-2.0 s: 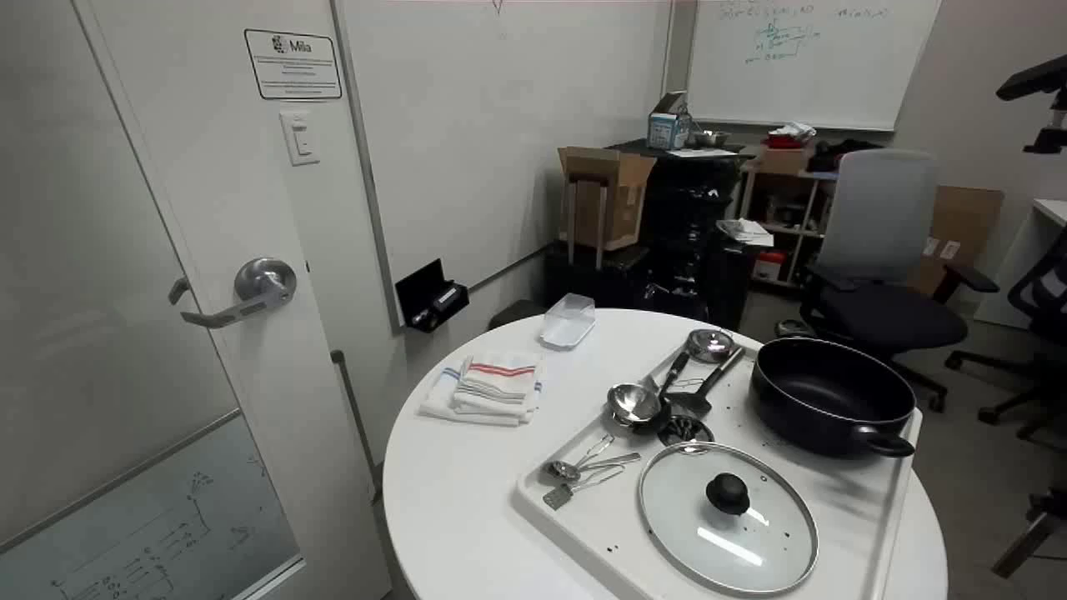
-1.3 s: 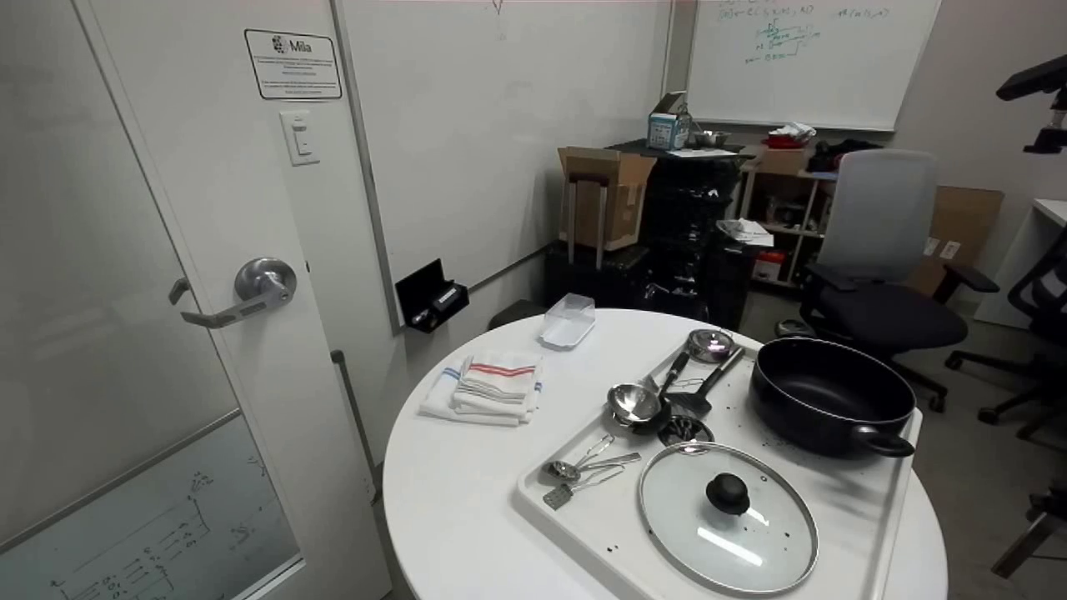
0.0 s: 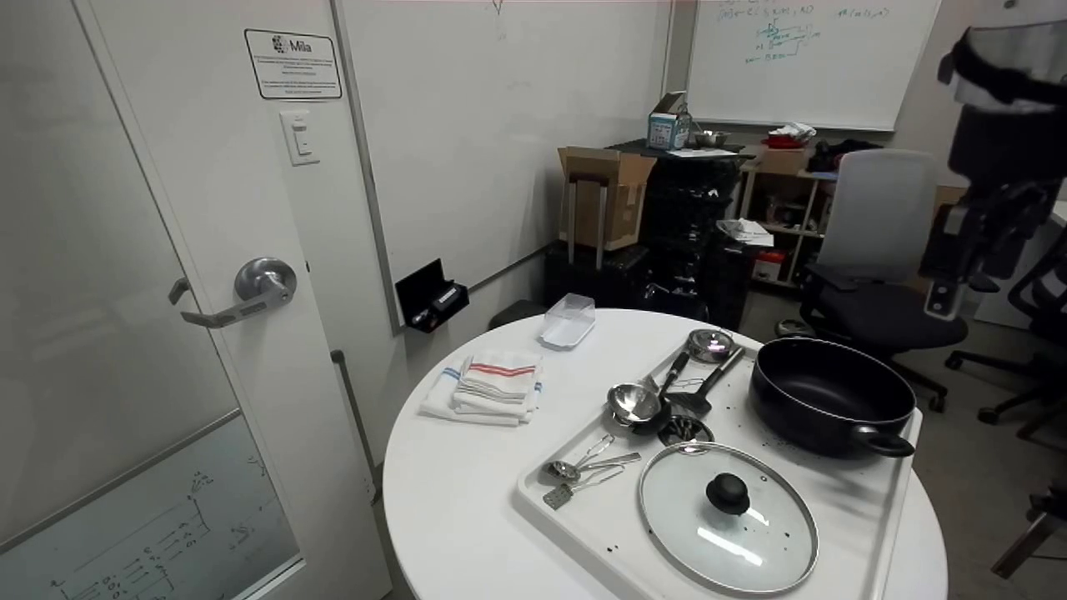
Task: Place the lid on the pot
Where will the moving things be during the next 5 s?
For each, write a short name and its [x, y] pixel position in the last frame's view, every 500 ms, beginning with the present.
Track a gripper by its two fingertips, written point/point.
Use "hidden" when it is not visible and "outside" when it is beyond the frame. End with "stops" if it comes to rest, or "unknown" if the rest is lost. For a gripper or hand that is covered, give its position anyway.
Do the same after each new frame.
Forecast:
gripper: [990, 272]/[938, 309] [898, 309]/[854, 347] [824, 356]/[796, 401] [775, 384]/[762, 435] [747, 417]/[744, 471] [738, 443]/[740, 497] [736, 451]/[741, 505] [730, 456]/[733, 509] [725, 464]/[724, 512] [725, 477]/[724, 503] [725, 478]/[724, 504]

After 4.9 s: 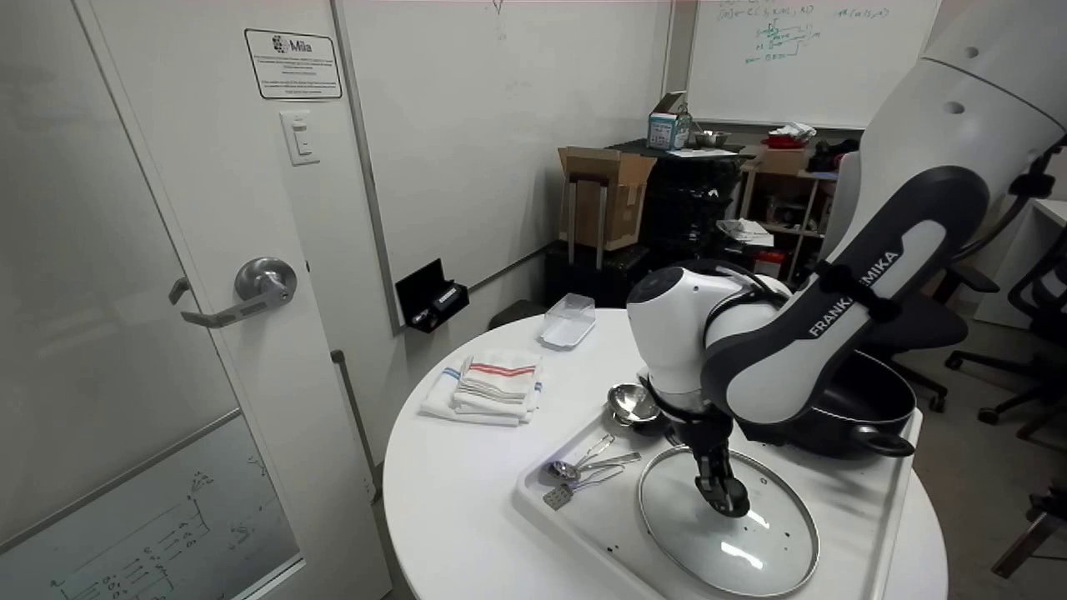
glass lid with black knob: [730, 518] [737, 519] [770, 502] [801, 466] [814, 405] [826, 369] [835, 351] [835, 341] [825, 343] [816, 352] [817, 359]
gripper: [725, 477]/[724, 504] [732, 477]/[732, 505] [763, 456]/[764, 485] [799, 419]/[797, 446] [816, 361]/[807, 381] [835, 334]/[818, 346] [852, 320]/[830, 328] [853, 312]/[829, 318] [837, 319]/[813, 324] [827, 331]/[803, 335] [829, 338]/[805, 343]

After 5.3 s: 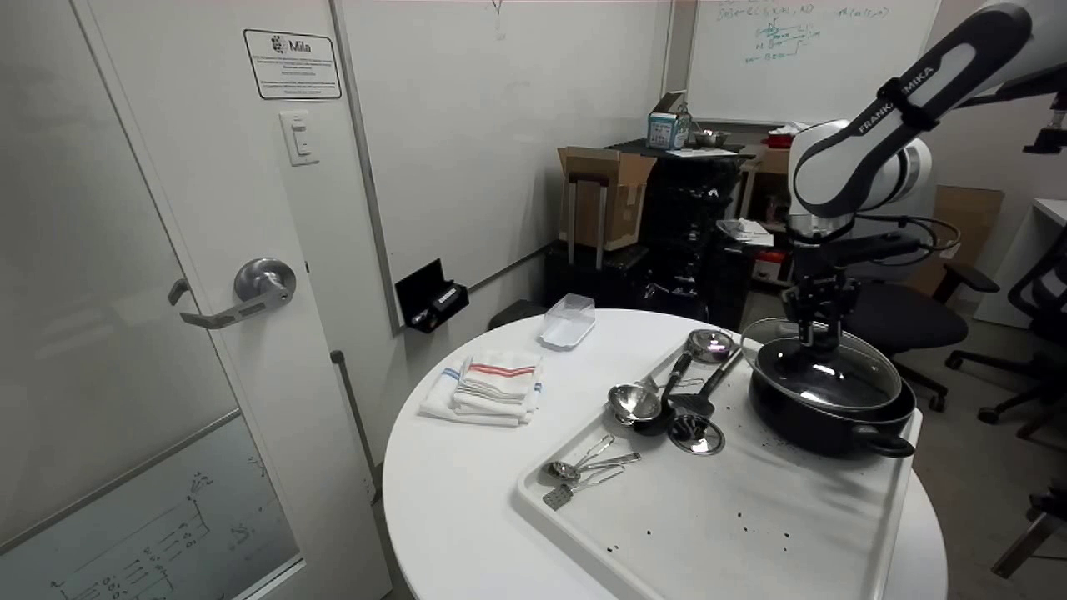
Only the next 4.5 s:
gripper: [834, 339]/[810, 345] [841, 341]/[817, 347] [847, 345]/[824, 352] [853, 344]/[830, 351] [856, 347]/[833, 354] [849, 346]/[827, 354] [849, 348]/[826, 355] [841, 350]/[818, 358] [834, 353]/[808, 360] [836, 338]/[793, 350]

